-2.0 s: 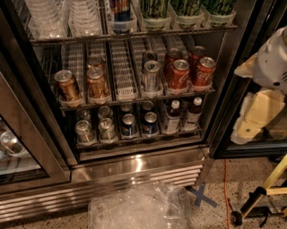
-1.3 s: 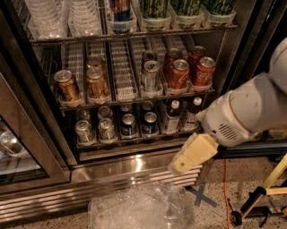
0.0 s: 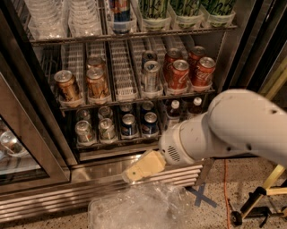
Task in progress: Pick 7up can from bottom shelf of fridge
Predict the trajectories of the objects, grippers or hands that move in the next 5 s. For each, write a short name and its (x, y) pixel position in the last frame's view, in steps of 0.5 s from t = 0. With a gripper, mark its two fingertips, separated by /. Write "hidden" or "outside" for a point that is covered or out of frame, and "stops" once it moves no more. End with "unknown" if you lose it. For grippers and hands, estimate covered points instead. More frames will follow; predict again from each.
robot gripper: (124, 179)/(155, 150) (99, 192)/(131, 172) (86, 191)/(116, 177) (80, 184)/(105, 175) (74, 176)/(94, 172) (73, 170)/(91, 168) (76, 160)/(91, 160) (81, 148)/(93, 151) (86, 136)/(95, 141) stops

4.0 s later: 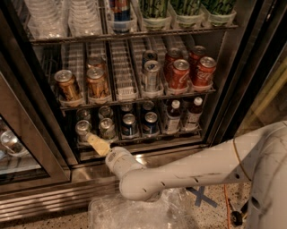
robot gripper: (86, 136)/(95, 141) (85, 136)/(95, 141) (84, 136)/(95, 140) (79, 142)/(107, 145) (74, 148)/(119, 150) (83, 144)/(126, 148) (82, 142)/(126, 146) (80, 145)/(126, 145) (79, 145)/(126, 143) (76, 147)/(124, 142) (71, 152)/(120, 141)

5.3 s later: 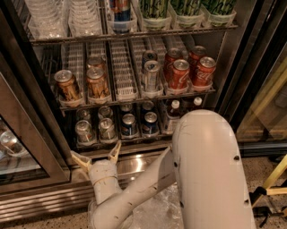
robot gripper: (71, 152)/(120, 141) (72, 151)/(118, 139) (76, 144)/(118, 134) (84, 139)/(113, 132) (88, 139)/(115, 132) (90, 138)/(118, 131) (93, 136)/(120, 129) (94, 134)/(121, 128) (95, 133)/(121, 127) (95, 131)/(120, 126) (96, 129)/(118, 124)

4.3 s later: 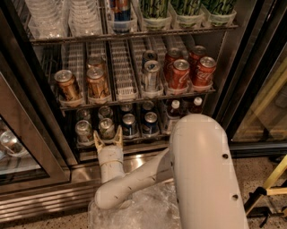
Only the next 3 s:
robot gripper: (95, 131)/(120, 126) (96, 129)/(119, 125) (96, 127)/(117, 123) (96, 126)/(116, 122) (94, 124)/(114, 120) (91, 125)/(112, 118) (89, 133)/(112, 121)

